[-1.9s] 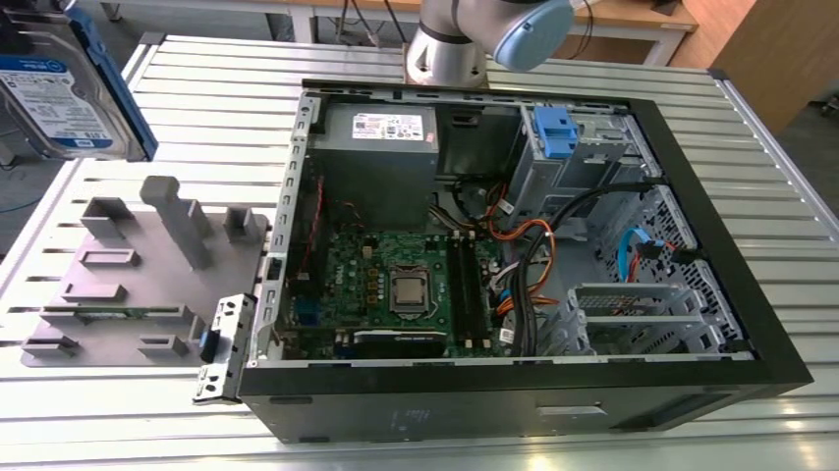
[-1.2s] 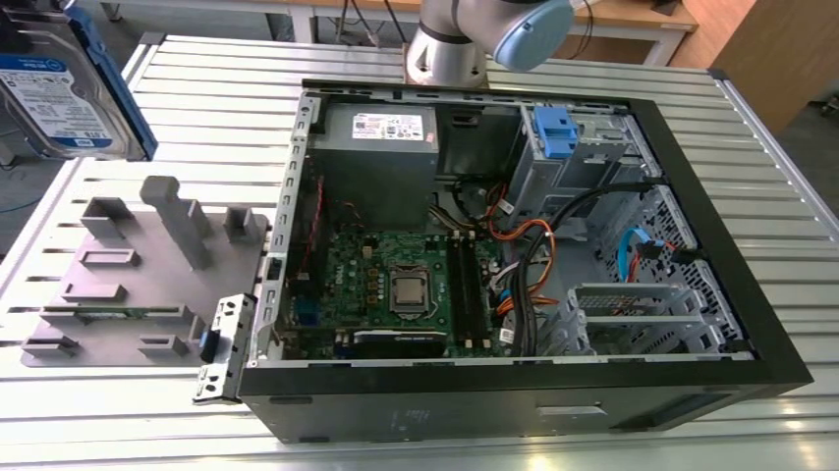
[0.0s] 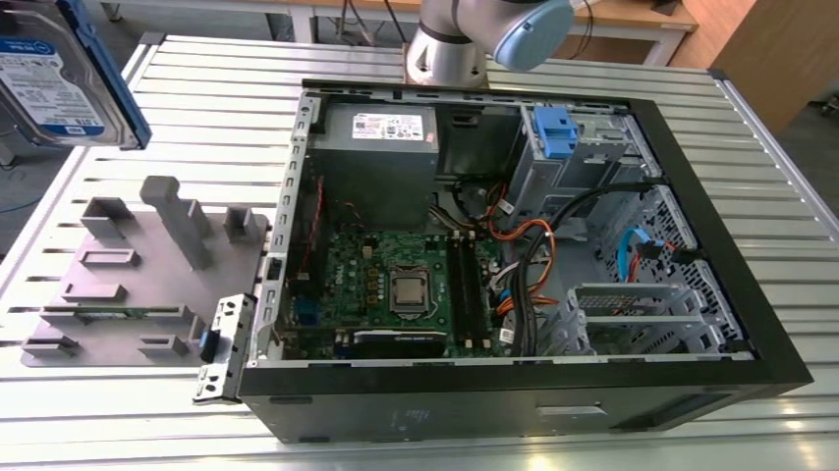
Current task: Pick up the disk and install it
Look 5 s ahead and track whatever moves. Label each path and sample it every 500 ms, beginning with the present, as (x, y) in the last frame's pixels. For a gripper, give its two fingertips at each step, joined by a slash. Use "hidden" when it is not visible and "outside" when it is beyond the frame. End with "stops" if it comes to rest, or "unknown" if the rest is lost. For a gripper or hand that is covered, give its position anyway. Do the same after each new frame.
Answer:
hard disk in blue caddy: (50, 73) (42, 62) (33, 51) (28, 43) (25, 38) (25, 38) (29, 38) (38, 38) (53, 40) (68, 41) (83, 42)

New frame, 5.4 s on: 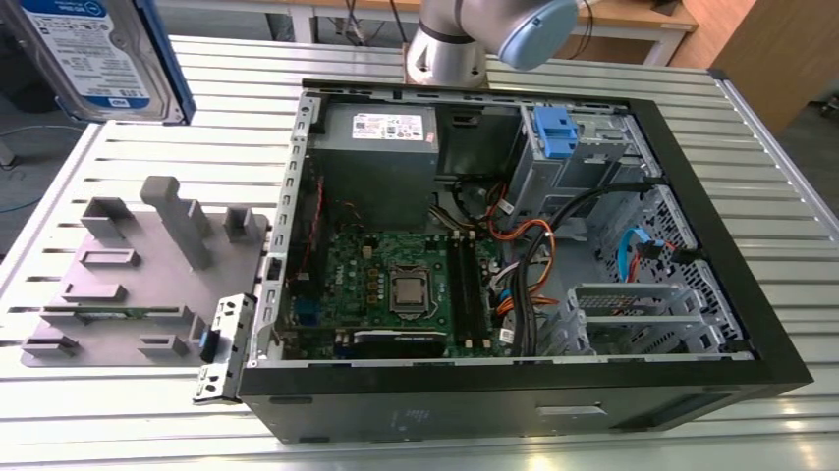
hard disk in blue caddy: (96, 43) (118, 45) (140, 46) (165, 48) (188, 49) (207, 51) (228, 52) (249, 53) (270, 54) (290, 55) (309, 56)
black robot gripper: outside outside outside outside outside (190, 3)/(198, 0) (208, 4)/(216, 0) (232, 6)/(238, 0) (255, 7)/(261, 1) (278, 8)/(283, 2) (300, 9)/(304, 3)

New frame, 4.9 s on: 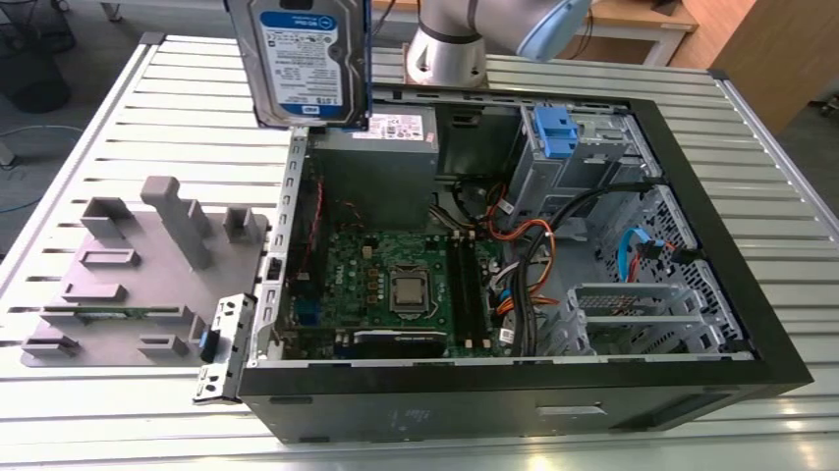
hard disk in blue caddy: (305, 56) (323, 57) (342, 58) (360, 59) (378, 60) (397, 61) (414, 62) (431, 63) (448, 64) (465, 65) (481, 67)
black robot gripper: (296, 9)/(300, 3) (317, 11)/(320, 3) (338, 12)/(340, 4) (359, 13)/(361, 5) (380, 14)/(381, 6) (402, 15)/(402, 7) (422, 16)/(422, 8) (441, 17)/(440, 9) (460, 18)/(458, 11) (478, 20)/(476, 12) (495, 22)/(492, 14)

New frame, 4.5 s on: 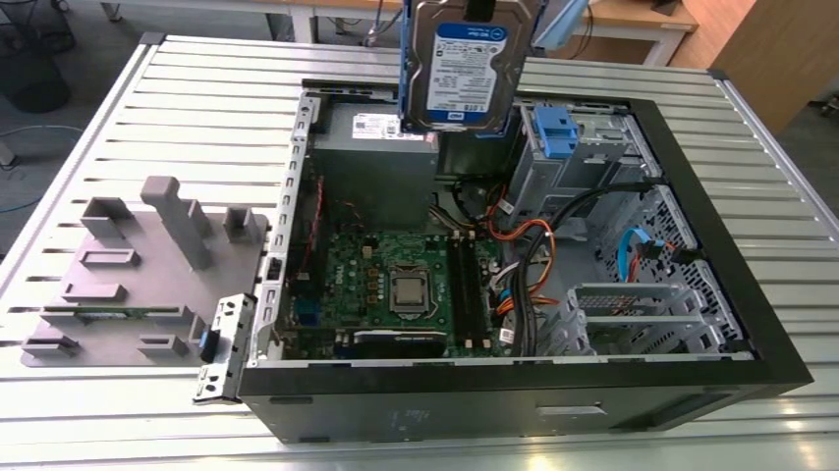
hard disk in blue caddy: (465, 65) (481, 67) (493, 67) (502, 68) (502, 68) (503, 70) (503, 73) (505, 80) (507, 85) (509, 92) (511, 99)
black robot gripper: (478, 20)/(476, 12) (495, 22)/(492, 14) (509, 23)/(506, 15) (519, 25)/(515, 17) (519, 25)/(515, 17) (520, 26)/(516, 19) (522, 30)/(518, 22) (524, 38)/(520, 29) (526, 44)/(522, 35) (529, 51)/(525, 42) (532, 58)/(528, 49)

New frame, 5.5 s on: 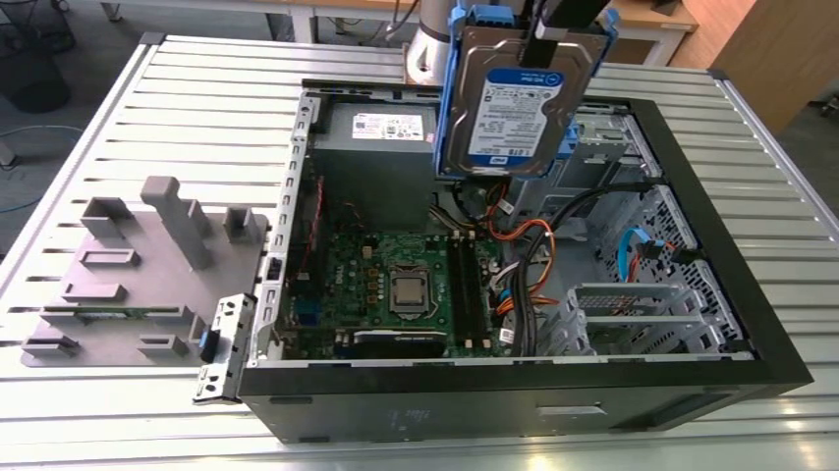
hard disk in blue caddy: (514, 107) (516, 115) (519, 125) (523, 135) (526, 146) (531, 160) (536, 175) (541, 192) (546, 207) (549, 218) (550, 218)
black robot gripper: (535, 67)/(531, 58) (538, 77)/(534, 67) (542, 87)/(538, 77) (546, 99)/(542, 88) (551, 111)/(546, 100) (556, 127)/(551, 114) (562, 144)/(557, 130) (569, 162)/(564, 148) (575, 179)/(569, 165) (579, 192)/(574, 177) (580, 194)/(575, 178)

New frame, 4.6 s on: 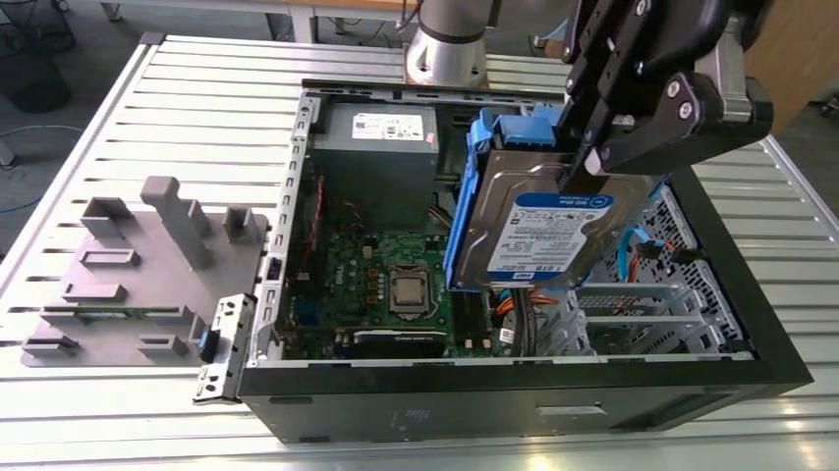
hard disk in blue caddy: (549, 218) (550, 218) (557, 219) (573, 219) (589, 220) (606, 221) (621, 221) (633, 222) (642, 226) (655, 229) (669, 231)
black robot gripper: (579, 194)/(574, 178) (580, 194)/(575, 178) (588, 194)/(583, 178) (606, 195)/(600, 179) (625, 196)/(618, 180) (643, 197)/(635, 181) (661, 199)/(653, 183) (673, 201)/(664, 185) (683, 205)/(674, 189) (697, 209)/(688, 193) (715, 211)/(704, 196)

